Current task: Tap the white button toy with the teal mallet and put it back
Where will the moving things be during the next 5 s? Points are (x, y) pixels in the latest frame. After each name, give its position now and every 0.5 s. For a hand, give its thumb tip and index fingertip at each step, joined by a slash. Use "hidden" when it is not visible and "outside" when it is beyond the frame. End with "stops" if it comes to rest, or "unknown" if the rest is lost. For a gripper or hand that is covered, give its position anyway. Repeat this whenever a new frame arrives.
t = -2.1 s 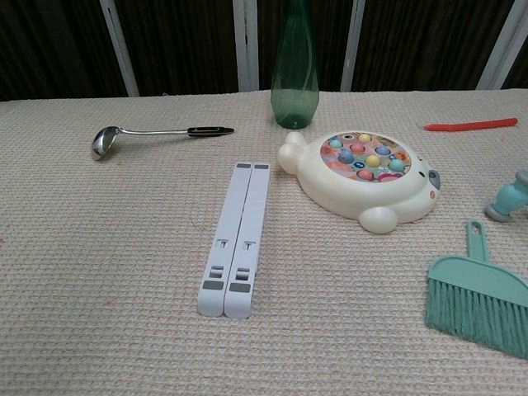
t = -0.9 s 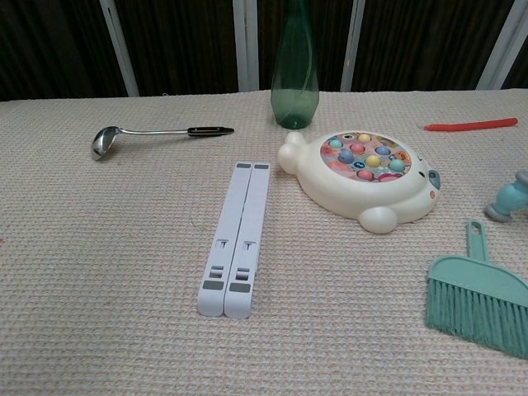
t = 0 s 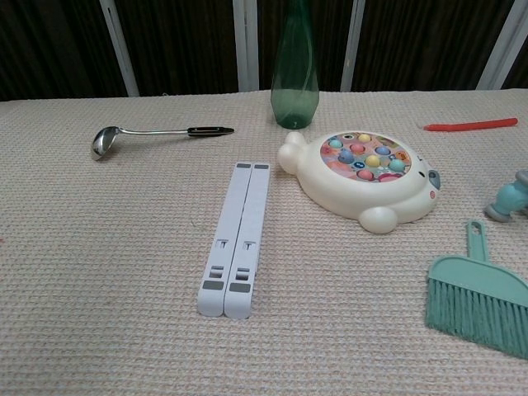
teal toy mallet: (518, 196) (518, 196) (518, 196) (518, 196) (517, 195) (515, 182) (497, 129) (429, 120) (410, 136) (407, 138) (397, 131)
five-fingered robot hand: outside (526, 209)/(525, 170) (521, 210)/(526, 186) (519, 210)/(526, 190) (516, 208)/(526, 192) (515, 196)/(525, 178) (504, 134)/(498, 120) (434, 125)/(427, 111) (417, 139)/(406, 125) (414, 139)/(403, 125) (406, 134)/(393, 119)

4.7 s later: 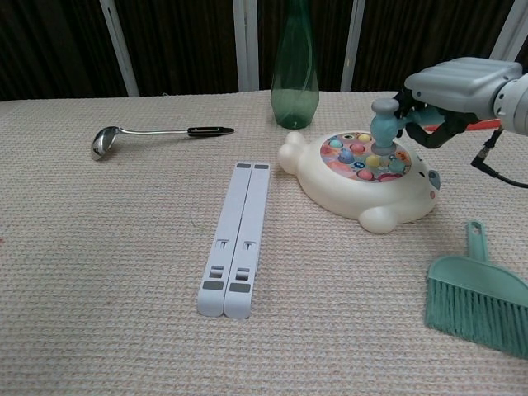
teal toy mallet: (402, 123) (394, 136) (434, 126) (477, 126) (516, 164) (515, 177) stops
five-fingered robot hand: (410, 126)/(397, 112) (403, 139)/(391, 124) (443, 130)/(432, 115) (486, 132)/(476, 118) (526, 172)/(523, 162) (526, 185)/(522, 174) (526, 187)/(523, 173) (526, 189)/(526, 169) (526, 190)/(526, 162) (526, 191)/(525, 156) (526, 191)/(511, 161)

